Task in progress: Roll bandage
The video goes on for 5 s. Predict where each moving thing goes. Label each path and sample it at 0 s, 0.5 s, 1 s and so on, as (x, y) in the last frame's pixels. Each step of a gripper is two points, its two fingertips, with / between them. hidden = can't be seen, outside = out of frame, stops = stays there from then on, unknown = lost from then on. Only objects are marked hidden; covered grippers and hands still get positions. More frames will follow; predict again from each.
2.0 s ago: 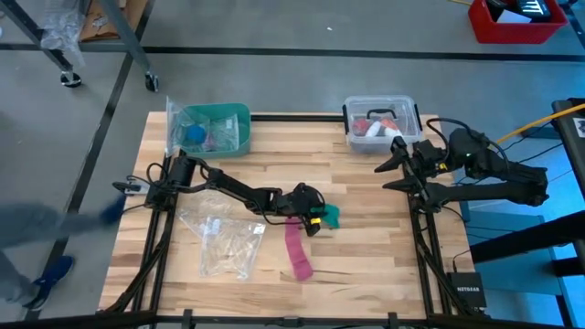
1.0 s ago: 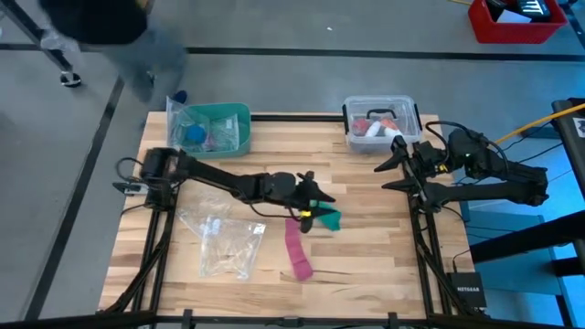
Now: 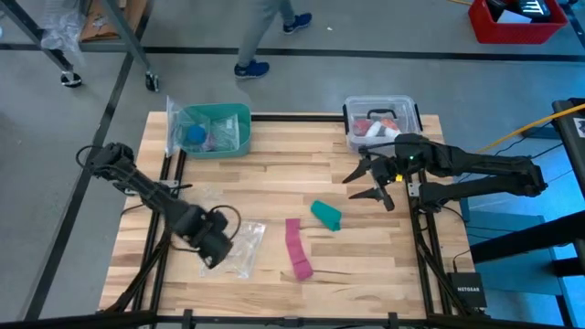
clear plastic bag: (230, 248) (230, 248) (230, 248) (231, 248) (235, 248) (242, 245) (245, 245) (252, 249) (263, 249) (273, 239) (274, 230)
robot's left gripper: (202, 240)/(207, 248) (193, 205)/(200, 210) (200, 246)/(206, 247) (197, 246)/(205, 247) (203, 247)/(211, 247) (213, 255)/(220, 255) (217, 249)/(224, 249) (226, 249)/(228, 249) (237, 241)/(237, 241) (248, 232)/(248, 232) (250, 221)/(250, 221)
robot's right gripper: (349, 198)/(343, 184) (350, 198)/(343, 183) (349, 197)/(343, 183) (349, 197)/(343, 182) (349, 197)/(343, 182) (349, 197)/(343, 182) (349, 197)/(343, 182) (349, 197)/(343, 182) (348, 195)/(343, 180) (332, 196)/(327, 182) (312, 203)/(307, 190)

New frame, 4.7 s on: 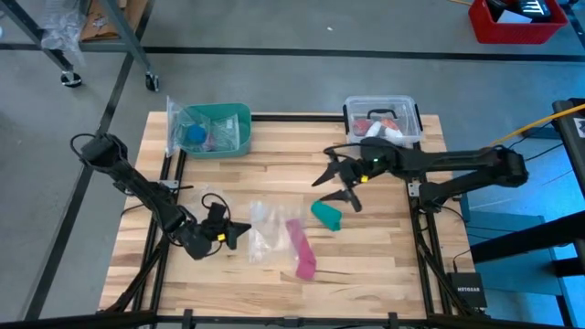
clear plastic bag: (276, 233) (273, 227) (272, 220) stops
robot's left gripper: (251, 227)/(251, 227) (248, 219)/(248, 219) (252, 217)/(252, 217) (258, 216)/(258, 216) (258, 216)/(258, 216) (258, 216)/(258, 216) (258, 214)/(259, 217) (259, 210)/(260, 217) (261, 201)/(261, 208) stops
robot's right gripper: (318, 200)/(313, 186) (308, 199)/(303, 186) (293, 199)/(288, 186) (273, 199)/(268, 185) (273, 202)/(268, 190) (271, 197)/(271, 196) (273, 202)/(273, 202) stops

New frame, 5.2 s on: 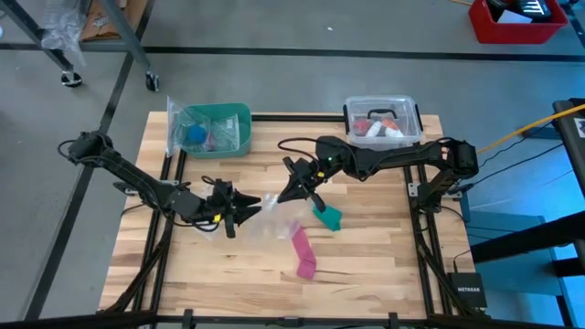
clear plastic bag: (277, 218) (281, 218) (275, 210) (271, 201) (273, 190) (275, 178) (284, 169) (303, 162) (321, 155) stops
robot's left gripper: (261, 200)/(263, 207) (262, 204)/(263, 211) (262, 204)/(263, 212) (265, 196)/(265, 196) (263, 185)/(263, 185) (260, 176)/(260, 176) (264, 167)/(264, 167) (306, 159)/(306, 159) (323, 150)/(323, 150) (311, 155)/(311, 155) (307, 152)/(307, 152)
robot's right gripper: (277, 200)/(277, 200) (273, 194)/(273, 194) (270, 187)/(270, 187) (270, 191)/(270, 190) (274, 198)/(270, 192) (288, 202)/(281, 194) (328, 198)/(318, 188) (352, 180)/(348, 168) (324, 178)/(324, 167) (316, 168)/(319, 158) (315, 154)/(320, 146)

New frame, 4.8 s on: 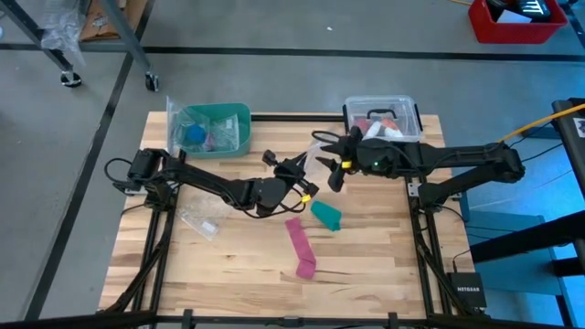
clear plastic bag: (324, 154) (323, 151) (321, 149) (315, 151) (309, 152) (306, 154) (308, 158) (306, 156) (300, 150) (306, 147) (325, 151)
robot's left gripper: (307, 152)/(307, 152) (306, 152)/(306, 152) (312, 158)/(312, 158) (312, 158)/(312, 158) (312, 163)/(312, 163) (312, 166)/(312, 166) (299, 152)/(299, 152) (299, 148)/(303, 151) (290, 153)/(301, 163) (310, 163)/(319, 178) (308, 183)/(314, 199)
robot's right gripper: (317, 158)/(322, 149) (310, 157)/(315, 149) (310, 157)/(315, 149) (314, 162)/(319, 155) (315, 159)/(321, 151) (318, 158)/(320, 154) (318, 161)/(319, 161) (320, 159)/(320, 159) (327, 153)/(327, 153) (325, 152)/(325, 152) (339, 147)/(339, 147)

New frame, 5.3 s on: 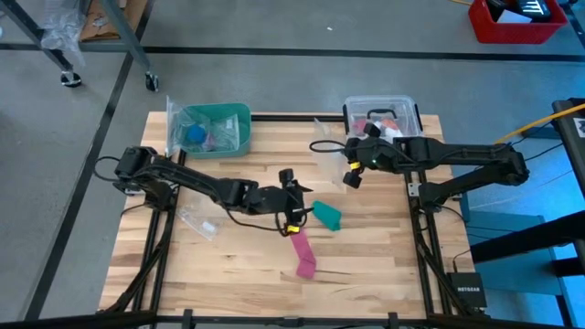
green bandage: (326, 215) (326, 215) (326, 215) (327, 216) (331, 217) (337, 200) (338, 180) (333, 172) (328, 159) (325, 156) (320, 166)
clear plastic bag: (331, 154) (331, 159) (331, 159) (331, 159) (330, 157) (330, 152) (331, 150) (337, 150) (338, 150) (330, 154) (323, 164)
robot's left gripper: (312, 191)/(314, 206) (323, 199)/(322, 213) (325, 198)/(324, 211) (324, 205)/(322, 217) (325, 214)/(324, 221) (333, 206)/(333, 208) (334, 182)/(335, 183) (323, 177)/(325, 178) (320, 161)/(322, 161) (323, 162)/(330, 166) (319, 167)/(327, 174)
robot's right gripper: (342, 151)/(342, 151) (342, 155)/(342, 155) (342, 155)/(342, 155) (340, 155)/(340, 155) (341, 153)/(341, 153) (342, 150)/(342, 150) (339, 148)/(339, 148) (344, 152)/(344, 152) (342, 165)/(342, 165) (330, 171)/(330, 171) (326, 181)/(326, 181)

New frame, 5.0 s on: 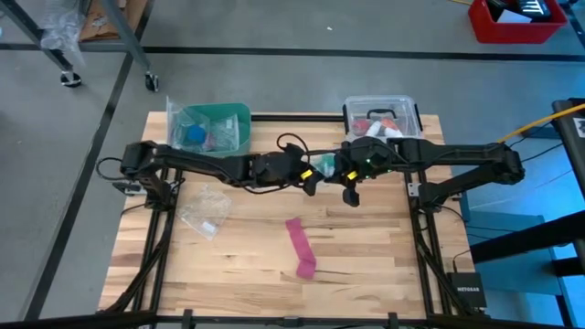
green bandage: (322, 165) (296, 177) (293, 168) (292, 158) (297, 157) (302, 158) (308, 168) (291, 177) (287, 185) stops
clear plastic bag: (324, 164) (304, 162) (299, 150) (297, 139) (304, 143) (311, 147) (312, 157) (305, 174) (303, 180) stops
robot's left gripper: (320, 167)/(328, 173) (311, 185)/(314, 197) (298, 160)/(306, 171) (297, 155)/(306, 166) (292, 145)/(301, 154) (296, 148)/(296, 148) (296, 148)/(296, 148) (289, 158)/(289, 158) (289, 169)/(289, 169) (285, 174)/(285, 174) (286, 177)/(286, 177)
robot's right gripper: (326, 180)/(326, 180) (317, 170)/(317, 170) (315, 152)/(315, 152) (309, 145)/(309, 144) (308, 147)/(308, 146) (307, 151)/(307, 150) (304, 167)/(303, 157) (312, 175)/(310, 163) (316, 177)/(315, 165) (318, 179)/(316, 168) (316, 173)/(315, 162)

